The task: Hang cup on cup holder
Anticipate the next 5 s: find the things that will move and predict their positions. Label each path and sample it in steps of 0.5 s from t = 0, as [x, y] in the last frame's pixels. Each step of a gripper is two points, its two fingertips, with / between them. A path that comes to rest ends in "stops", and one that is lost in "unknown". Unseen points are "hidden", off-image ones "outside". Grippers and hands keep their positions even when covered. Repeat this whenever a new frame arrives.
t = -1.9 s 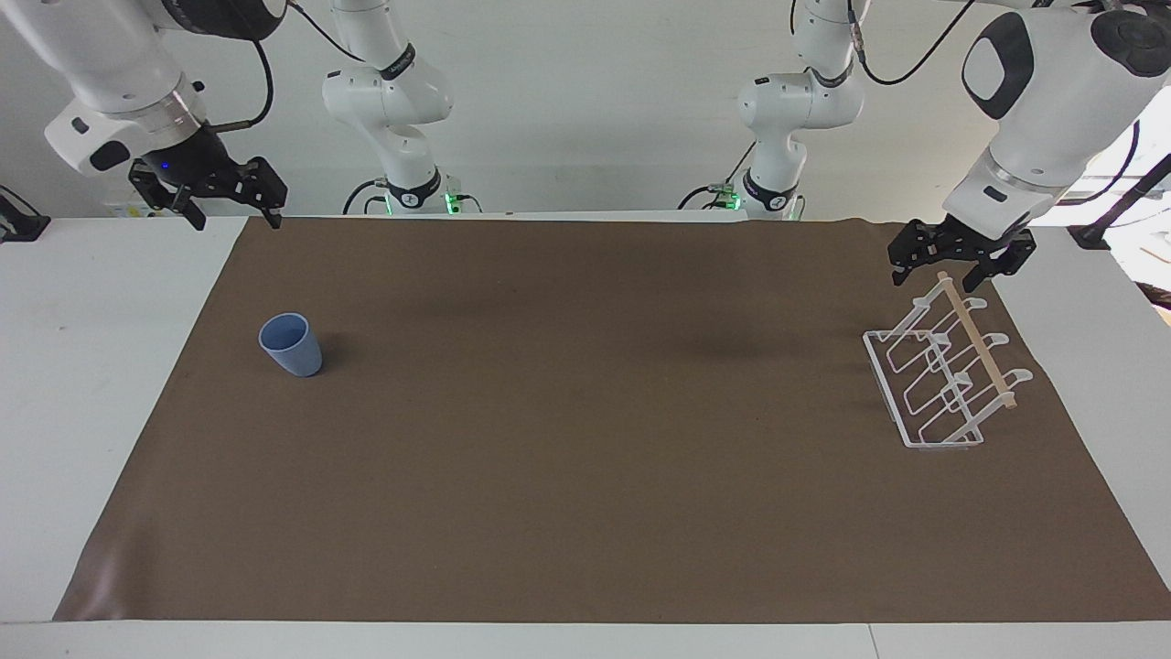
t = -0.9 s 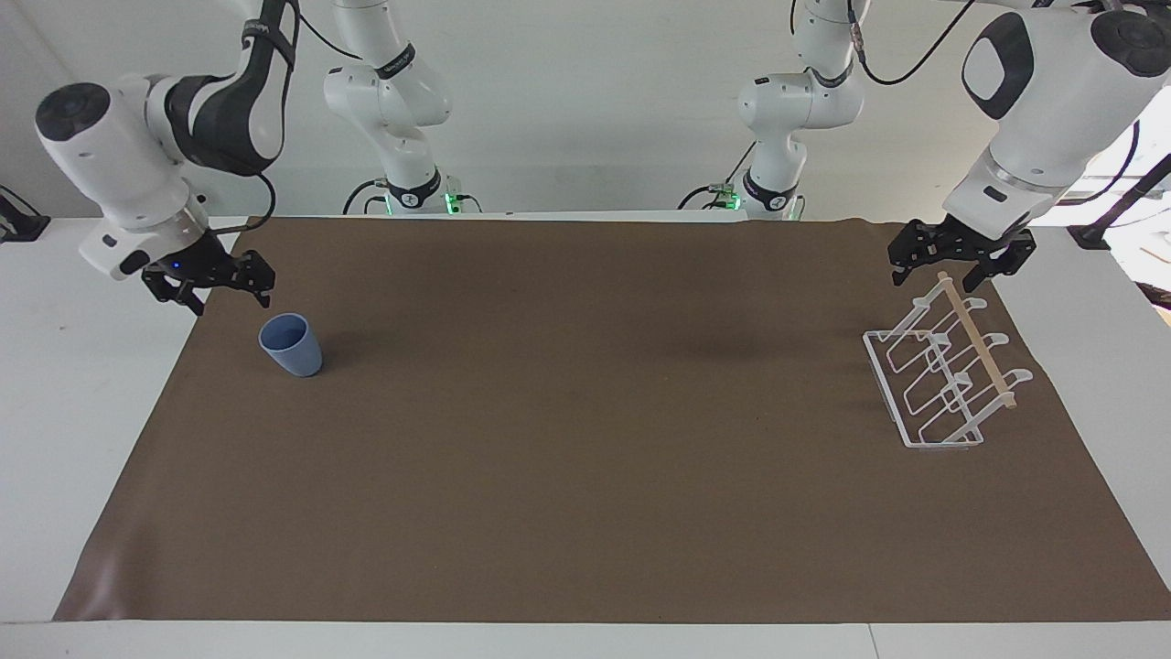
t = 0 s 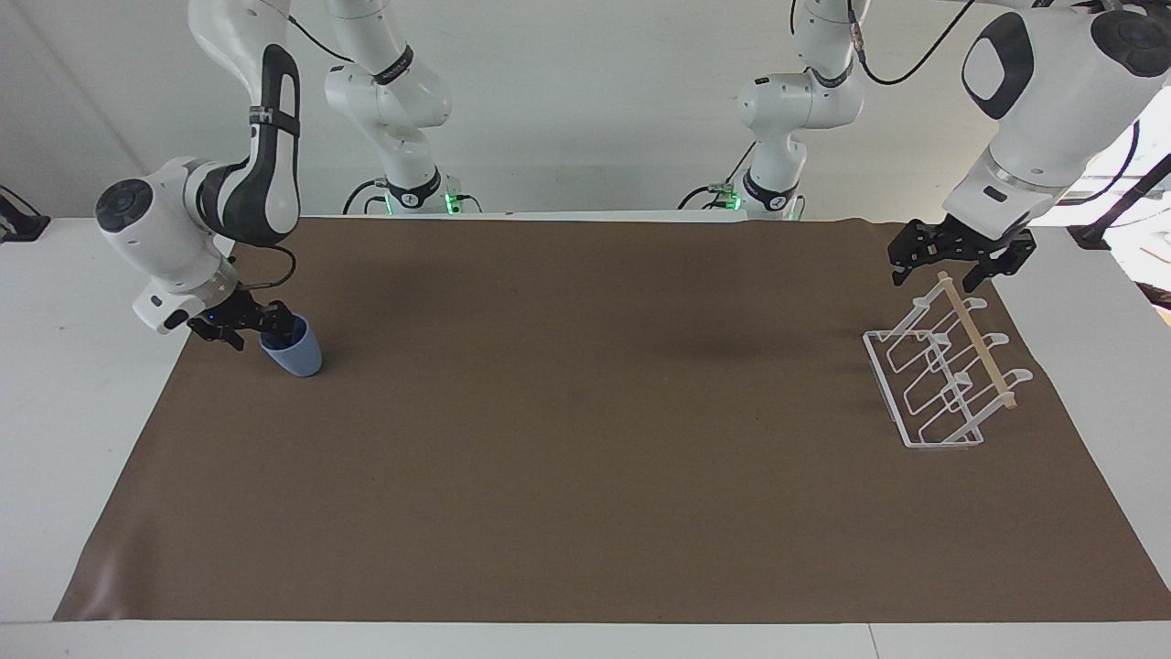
blue plastic cup: [291, 344] [291, 344] [296, 344] [446, 302] [593, 263] [688, 243] stops
robot's left gripper: [900, 279]/[966, 284] [900, 279]/[966, 284] [900, 279]/[966, 284] [898, 277]/[964, 283] [913, 262]/[973, 258] [841, 271]/[880, 242] [774, 266]/[777, 218] [705, 255]/[707, 209] [687, 278]/[688, 233] stops
robot's right gripper: [244, 347]/[289, 342] [273, 351]/[283, 350] [301, 331]/[304, 331] [448, 304]/[450, 303] [590, 274]/[592, 273] [677, 249]/[678, 248] [675, 250]/[677, 249] [675, 250]/[677, 249] [675, 250]/[677, 249] [673, 251]/[675, 251] [629, 263]/[648, 251]

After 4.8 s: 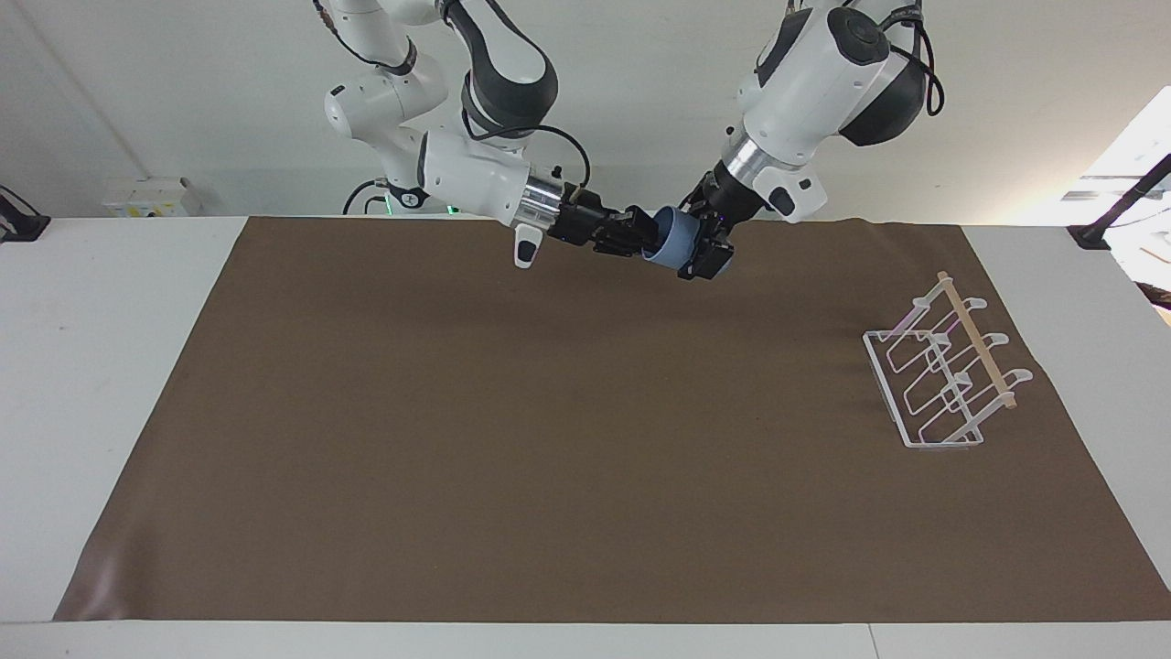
blue plastic cup: [686, 243] [721, 253] [816, 281] [927, 314] [988, 325] [991, 357] [980, 360] [972, 365] [962, 376] [944, 394] [944, 395]
robot's left gripper: [686, 276]/[684, 240] [717, 285]/[713, 249] [821, 314]/[817, 276] [951, 338]/[945, 294] [1010, 357]/[1006, 309] [1014, 385]/[1011, 337] [1004, 385]/[1000, 338] [996, 392]/[990, 347] [999, 396]/[990, 344] [1017, 390]/[1002, 334] [1053, 342]/[1046, 279]
robot's right gripper: [668, 254]/[675, 250] [506, 291]/[535, 270] [339, 332]/[389, 320] [231, 272]/[301, 267] [208, 226]/[281, 225] [214, 214]/[285, 213] [229, 215]/[300, 213] [216, 213]/[287, 213] stops

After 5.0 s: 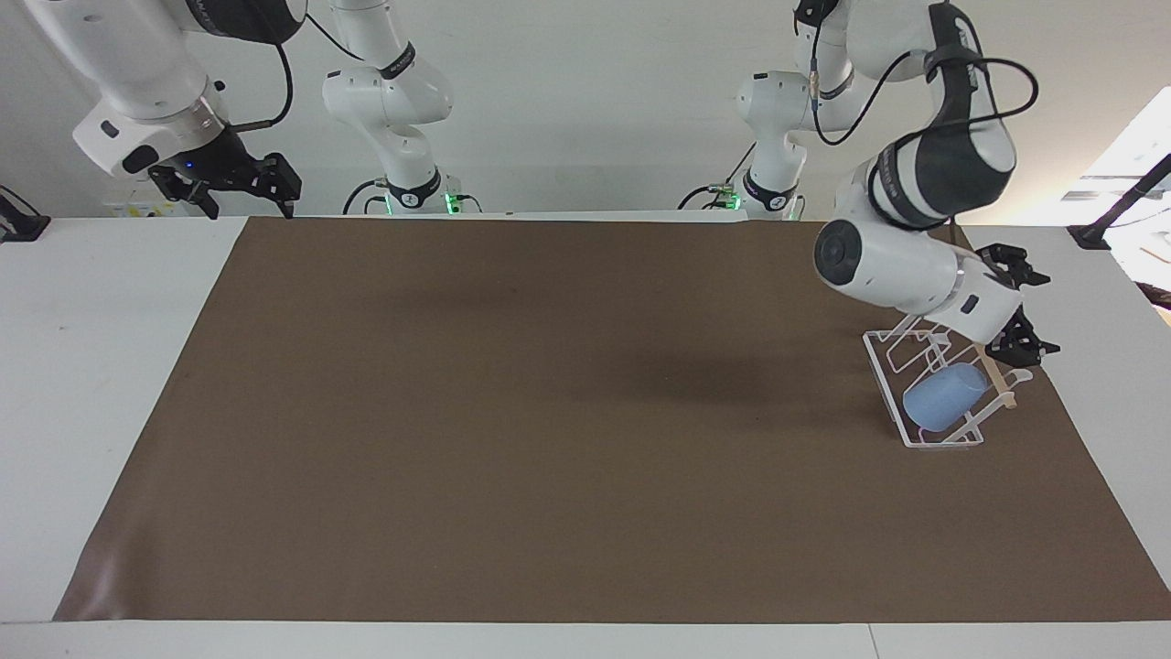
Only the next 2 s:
robot's left gripper: [1054, 343]/[1045, 280] [978, 311]/[1009, 259] [925, 286]/[978, 262] [901, 254]/[961, 253] [895, 244]/[956, 245]

